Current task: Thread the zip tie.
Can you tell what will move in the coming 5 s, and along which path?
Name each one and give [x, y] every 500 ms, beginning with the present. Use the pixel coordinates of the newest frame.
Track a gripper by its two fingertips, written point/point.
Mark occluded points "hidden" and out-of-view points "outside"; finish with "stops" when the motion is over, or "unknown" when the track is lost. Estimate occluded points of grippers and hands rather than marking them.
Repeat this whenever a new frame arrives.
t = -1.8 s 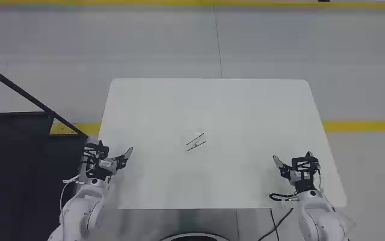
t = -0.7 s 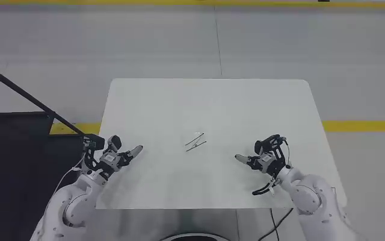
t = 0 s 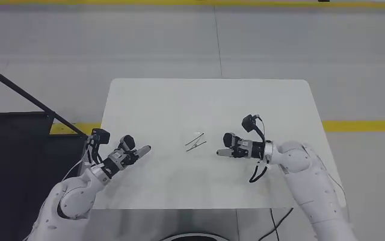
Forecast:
black zip tie: [196, 146] [196, 146] [196, 146] [196, 146] [196, 146] [196, 146] [200, 141] [201, 157] [199, 164] [190, 171] [185, 171]
robot's left gripper: [130, 138]/[150, 148] [132, 139]/[152, 149] [132, 140]/[152, 151] [132, 140]/[152, 151] [132, 140]/[152, 151] [132, 140]/[152, 151] [132, 140]/[153, 151] [144, 133]/[157, 158] [150, 134]/[158, 163] [170, 145]/[175, 180] [178, 156]/[181, 177]
robot's right gripper: [218, 153]/[225, 138] [210, 151]/[220, 141] [204, 144]/[215, 141] [203, 140]/[210, 140] [203, 140]/[208, 140] [205, 140]/[205, 140] [208, 134]/[208, 134] [208, 150]/[208, 150] [203, 159]/[203, 159] [194, 166]/[194, 166] [188, 163]/[189, 163]

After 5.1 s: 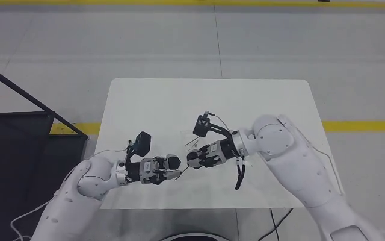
black zip tie: [185, 170] [184, 169] [183, 168] [179, 162] [174, 155] [169, 148] [172, 145] [176, 146] stops
robot's left gripper: [180, 159]/[182, 176] [183, 161]/[184, 178] [185, 164]/[186, 176] [183, 167]/[183, 167] [168, 145]/[168, 145] [171, 144]/[171, 144] [176, 140]/[176, 140] [180, 141]/[180, 141] stops
robot's right gripper: [188, 164]/[188, 164] [185, 164]/[185, 164] [185, 164]/[185, 164] [184, 163]/[185, 161] [193, 177]/[199, 146] [188, 178]/[197, 149] [182, 176]/[189, 151] [177, 172]/[189, 148] [175, 163]/[179, 153] [174, 162]/[175, 157] [173, 159]/[174, 159]

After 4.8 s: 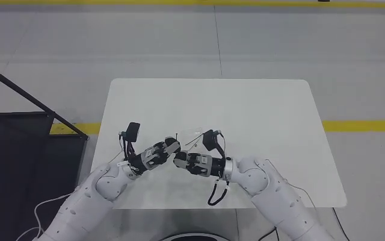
black zip tie: [176, 146] [179, 145] [180, 147] [180, 151] [179, 153] [179, 153] [179, 154] [176, 153] [171, 151] [165, 149] [167, 149]
robot's left gripper: [179, 141]/[179, 142] [179, 139]/[179, 143] [175, 137]/[171, 157] [179, 143]/[176, 155] [180, 142]/[179, 149] [181, 141]/[180, 147] [181, 143]/[180, 146] [180, 144]/[180, 144] [178, 143]/[178, 143] [166, 137]/[166, 137] [169, 138]/[169, 138]
robot's right gripper: [173, 161]/[174, 158] [174, 159]/[174, 159] [180, 161]/[180, 161] [181, 165]/[181, 165] [179, 166]/[180, 166] [179, 166]/[179, 166] [179, 167]/[179, 166] [179, 167]/[179, 166] [182, 172]/[189, 152] [196, 147]/[216, 131] [195, 147]/[218, 132]

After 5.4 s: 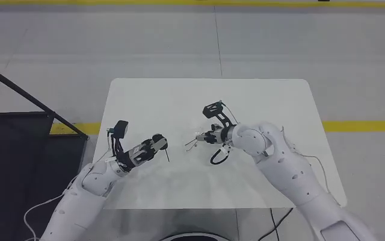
black zip tie: [166, 149] [166, 151] [165, 150] [167, 150] [171, 147] [177, 147] [179, 146] [183, 144] stops
black zip tie: [195, 139] [194, 139] [195, 139] [199, 137] [202, 136] [208, 144] [208, 146] [203, 143] [201, 141] [200, 139] [199, 138]
robot's left gripper: [166, 138]/[166, 138] [167, 140]/[167, 140] [166, 139]/[166, 139] [168, 139]/[168, 139] [172, 137]/[172, 137] [179, 138]/[179, 138] [180, 138]/[180, 138] [184, 136]/[184, 136] stops
robot's right gripper: [195, 139]/[214, 130] [200, 132]/[206, 130] [202, 131]/[202, 131] [205, 130]/[205, 130] [210, 128]/[210, 128] [221, 140]/[221, 140] [221, 142]/[221, 142] [216, 140]/[216, 140] [213, 137]/[213, 137] stops

